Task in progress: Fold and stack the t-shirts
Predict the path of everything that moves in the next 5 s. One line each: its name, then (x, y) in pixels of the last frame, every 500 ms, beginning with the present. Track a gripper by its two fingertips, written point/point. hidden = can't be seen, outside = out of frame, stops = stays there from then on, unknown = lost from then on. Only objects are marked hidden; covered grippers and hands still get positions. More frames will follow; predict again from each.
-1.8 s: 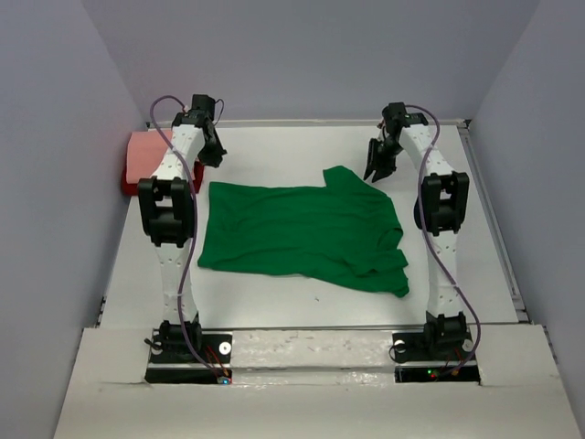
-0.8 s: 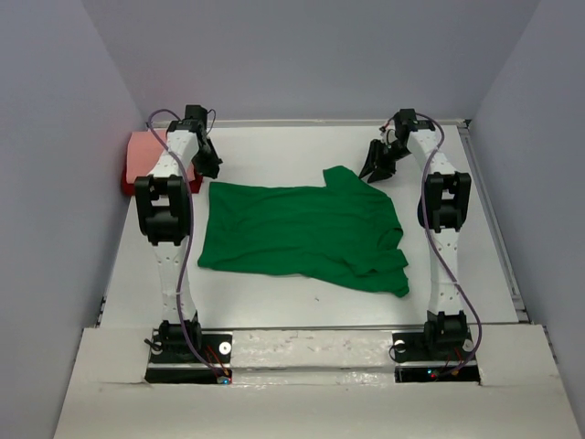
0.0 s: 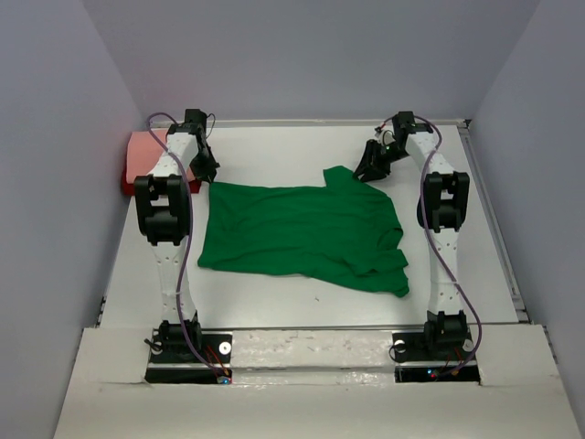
robot's left gripper: (211, 182)/(212, 182) (210, 183)/(210, 183) (207, 190)/(207, 190) (201, 185)/(205, 183) (206, 182)/(209, 181) (210, 181)/(215, 179) (206, 182)/(215, 178) (211, 183)/(212, 183) (212, 182)/(212, 182) (214, 174)/(214, 174) (210, 164)/(210, 164)
robot's right gripper: (354, 178)/(361, 182) (357, 184)/(358, 185) (358, 185)/(359, 185) (357, 185)/(358, 185) (357, 185)/(357, 185) (357, 185)/(357, 185) (357, 184)/(357, 184) (357, 184)/(357, 184) (358, 184)/(358, 184) (360, 183)/(360, 183) (366, 177)/(366, 177)

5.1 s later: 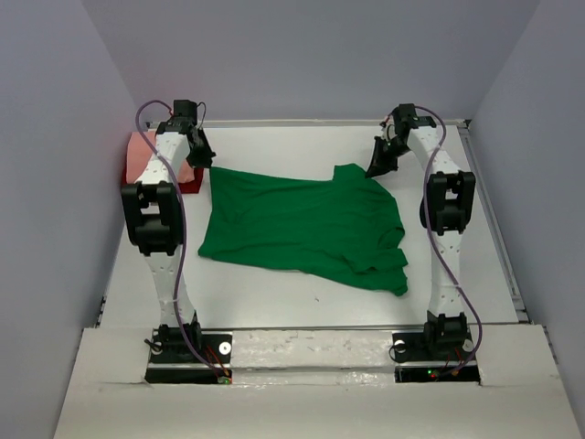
green t-shirt: (309, 225) (309, 228) (309, 231) (311, 235) (312, 238) (313, 241) stops
robot's left gripper: (209, 166)/(209, 166) (207, 173)/(207, 173) (206, 179)/(206, 179) (202, 186)/(202, 186) (199, 192)/(199, 192) (201, 200)/(201, 200) (206, 210)/(206, 210) (202, 228)/(202, 228) (199, 230)/(202, 229) (182, 229)/(197, 222) (194, 207)/(209, 200)
robot's right gripper: (367, 177)/(367, 177) (370, 180)/(370, 180) (363, 183)/(363, 183) (362, 196)/(362, 196) (361, 199)/(361, 199) (361, 204)/(361, 204) (356, 216)/(356, 216) (362, 232)/(362, 232) (356, 236)/(372, 241) (357, 222)/(372, 227) (377, 222)/(392, 230)

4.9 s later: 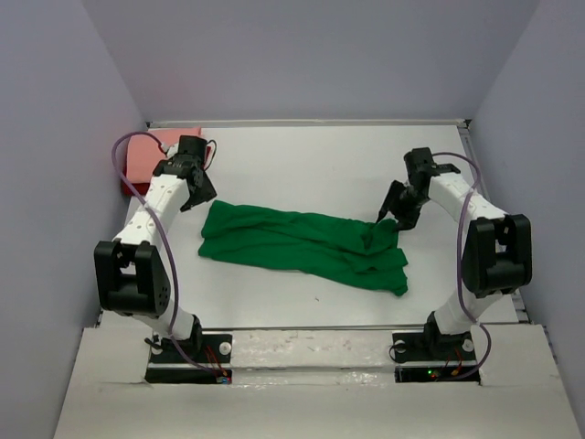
green t-shirt: (312, 245) (312, 245) (312, 245) (312, 245) (317, 231) (323, 222) stops
robot's left gripper: (191, 207)/(206, 200) (197, 206)/(213, 200) (199, 204)/(215, 198) (201, 205)/(216, 199) (209, 209)/(224, 204) (216, 209)/(232, 204) (217, 208)/(232, 204) (224, 208)/(237, 205) (226, 198)/(240, 194) (226, 198)/(240, 195) (231, 198)/(236, 196)
robot's right gripper: (378, 222)/(392, 230) (377, 223)/(391, 231) (384, 218)/(397, 226) (386, 224)/(386, 224) (395, 200)/(395, 200) (393, 185)/(393, 185) (393, 174)/(406, 179) (383, 183)/(396, 187) (370, 187)/(383, 191) (366, 186)/(379, 189) (362, 194)/(373, 196)

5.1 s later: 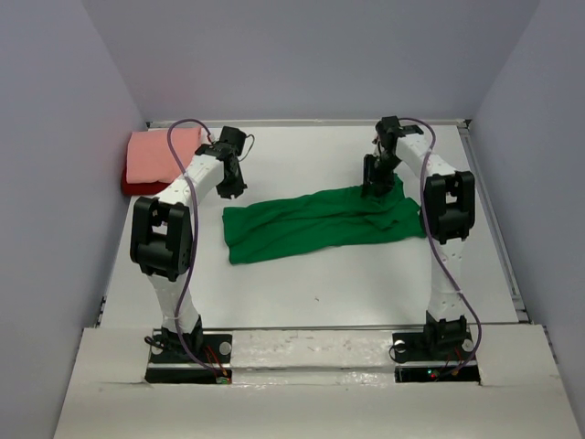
robot's right gripper: (363, 196)/(373, 198) (375, 197)/(375, 197) (381, 203)/(381, 203) (370, 222)/(387, 225) (371, 204)/(390, 208) (395, 188)/(410, 194) (393, 182)/(408, 188) (398, 192)/(413, 199) (401, 198)/(401, 198) (398, 176)/(398, 176) (393, 164)/(393, 164)

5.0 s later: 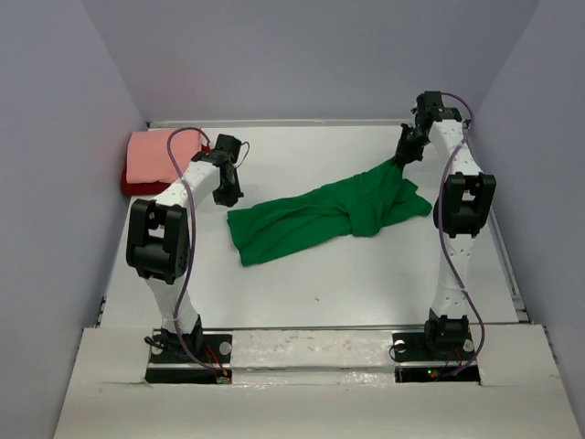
robot's left gripper: (231, 205)/(231, 205) (252, 209)/(252, 209) (293, 199)/(293, 199) (323, 203)/(323, 203) (335, 208)/(335, 208) (345, 222)/(345, 222) (343, 226)/(343, 226) (354, 190)/(354, 190) (350, 214)/(350, 214) (349, 220)/(349, 220) (351, 233)/(351, 233)
robot's right gripper: (393, 164)/(393, 164) (381, 155)/(381, 155) (381, 164)/(381, 164) stops

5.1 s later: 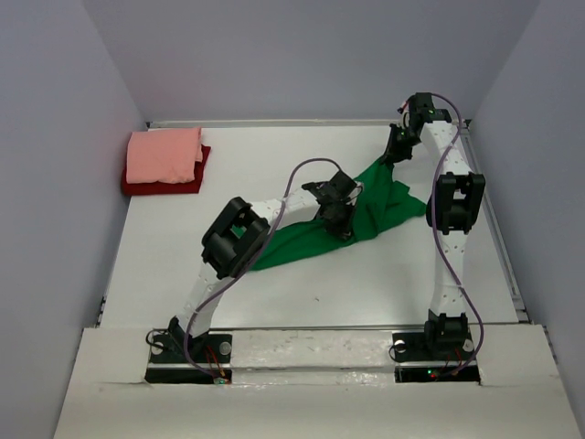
robot's left gripper: (348, 241)/(348, 241) (336, 261)/(336, 261) (343, 224)/(343, 224) (275, 201)/(275, 201) (267, 205)/(267, 205) (267, 200)/(267, 200) (265, 198)/(265, 198) (267, 201)/(267, 201) (261, 203)/(261, 203) stops
robot's right gripper: (382, 163)/(382, 163) (385, 177)/(385, 177) (379, 180)/(393, 183) (386, 179)/(408, 184) (365, 212)/(383, 215) (353, 225)/(368, 227) (350, 227)/(362, 228) (348, 212)/(363, 213) (354, 221)/(368, 223) (358, 221)/(371, 222) (363, 224)/(363, 224)

